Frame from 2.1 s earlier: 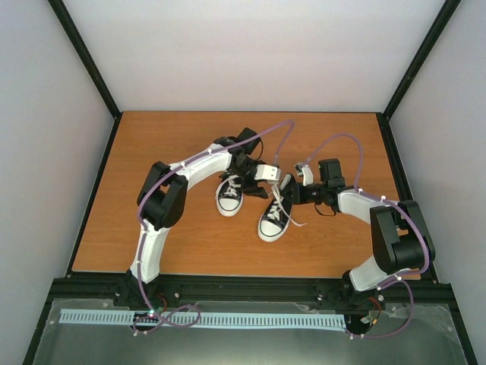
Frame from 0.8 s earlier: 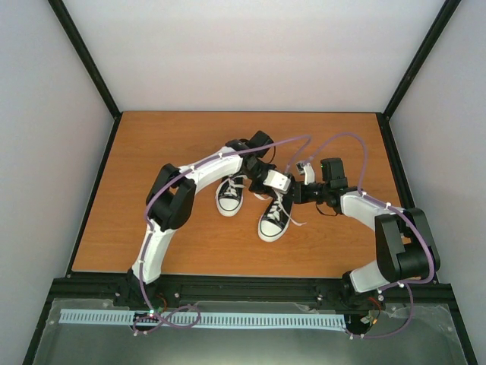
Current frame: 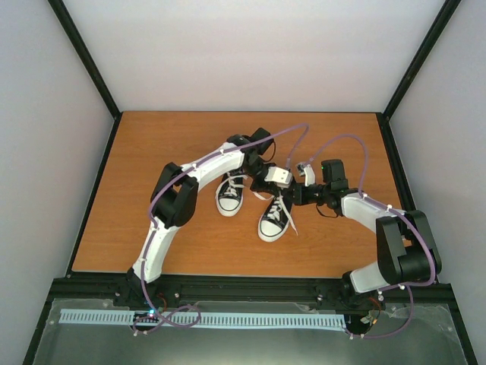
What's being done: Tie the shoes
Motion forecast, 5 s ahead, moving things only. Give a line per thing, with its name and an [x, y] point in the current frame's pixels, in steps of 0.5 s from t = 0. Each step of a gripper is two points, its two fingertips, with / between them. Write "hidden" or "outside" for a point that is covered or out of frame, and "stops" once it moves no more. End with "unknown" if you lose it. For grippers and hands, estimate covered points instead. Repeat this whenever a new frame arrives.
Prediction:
robot's left gripper: [280, 193]/[278, 196] [282, 192]/[280, 197] [281, 196]/[280, 196] [279, 192]/[279, 192] [279, 192]/[279, 193] [278, 193]/[278, 193] [277, 193]/[277, 194] [277, 189]/[277, 193] [273, 184]/[271, 193] [269, 184]/[266, 196] [253, 149]/[260, 175]
robot's right gripper: [282, 193]/[282, 193] [282, 191]/[282, 191] [282, 192]/[282, 192] [284, 193]/[289, 192] [285, 191]/[287, 191] [280, 190]/[282, 190] [278, 191]/[280, 190] [280, 190]/[280, 190] [282, 190]/[282, 190] [282, 192]/[284, 192] [288, 180]/[304, 177]

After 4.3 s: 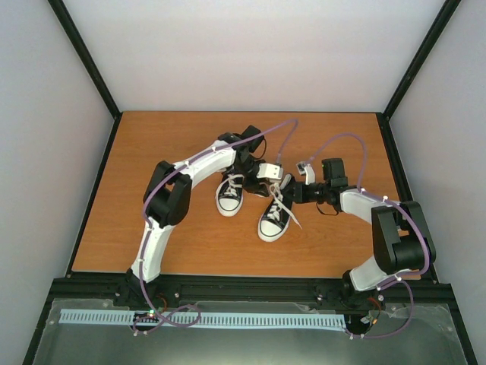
robot's left gripper: [270, 184]/[267, 196] [265, 173]/[266, 188] [220, 117]/[240, 145] [219, 143]/[240, 167] [268, 162]/[274, 178] [275, 170]/[281, 179] [278, 173]/[286, 179] [276, 180]/[284, 186] [272, 178]/[282, 186] [271, 175]/[280, 184] [268, 186]/[275, 195]
robot's right gripper: [282, 192]/[283, 192] [287, 185]/[295, 184] [293, 166]/[314, 162] [301, 146]/[327, 144] [298, 166]/[318, 169] [297, 171]/[316, 174] [300, 186]/[318, 189] [293, 188]/[306, 190] [289, 183]/[302, 184] [289, 187]/[302, 189] [290, 183]/[301, 186]

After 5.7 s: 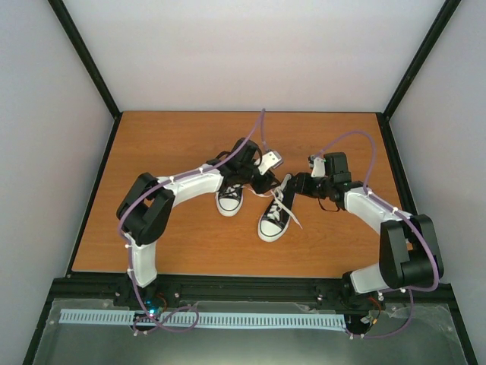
robot's left gripper: [274, 177]/[280, 185] [276, 183]/[280, 189] [277, 186]/[279, 188] [280, 188]/[280, 188] [275, 186]/[275, 186] [274, 186]/[274, 186] [274, 186]/[274, 186] [271, 185]/[271, 185] [264, 182]/[269, 190] [270, 177]/[267, 202] [277, 177]/[273, 201]
robot's right gripper: [288, 183]/[295, 185] [288, 183]/[295, 185] [288, 188]/[297, 191] [284, 182]/[292, 184] [281, 180]/[289, 180] [278, 187]/[284, 187] [277, 192]/[282, 192] [281, 190]/[281, 190] stops

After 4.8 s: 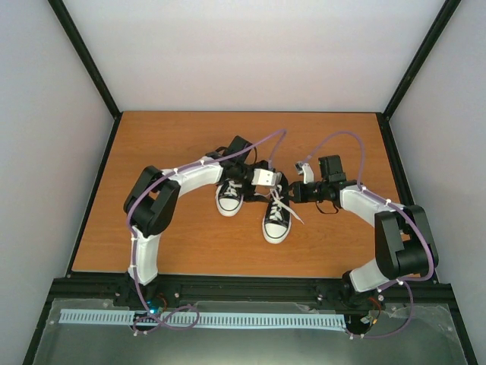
robot's left gripper: [274, 178]/[270, 202] [279, 182]/[276, 199] [279, 185]/[277, 196] [281, 176]/[274, 195] [281, 182]/[270, 201] [281, 187]/[275, 198] [281, 191]/[279, 195] [281, 191]/[281, 192] [279, 191]/[279, 192] [280, 188]/[277, 195] [281, 186]/[277, 196]

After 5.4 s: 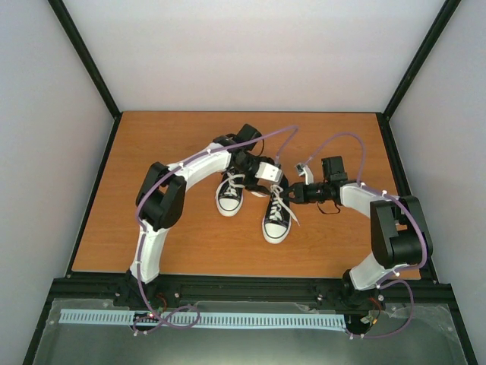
robot's left gripper: [276, 177]/[270, 194] [274, 180]/[265, 200] [281, 180]/[274, 197] [281, 186]/[277, 198] [282, 188]/[280, 194] [282, 189]/[281, 191] [282, 189]/[281, 191] [282, 188]/[281, 192] [281, 188]/[280, 192] [280, 188]/[279, 193] [277, 181]/[274, 193]

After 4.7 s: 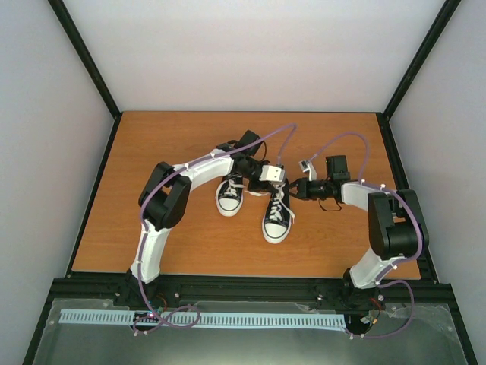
robot's left gripper: [278, 185]/[276, 193] [277, 178]/[275, 188] [276, 185]/[275, 189] [275, 184]/[274, 190] [279, 182]/[278, 188] [279, 186]/[279, 186] [277, 182]/[277, 182] [275, 183]/[275, 183] [272, 189]/[272, 189] [266, 189]/[266, 189] [264, 182]/[264, 182]
robot's right gripper: [283, 190]/[283, 190] [284, 190]/[284, 190] [284, 190]/[284, 191] [283, 191]/[284, 191] [282, 192]/[283, 192] [282, 192]/[283, 192] [285, 194]/[286, 194] [288, 193]/[289, 193] [290, 197]/[290, 197] [292, 201]/[292, 201] [295, 210]/[296, 211]

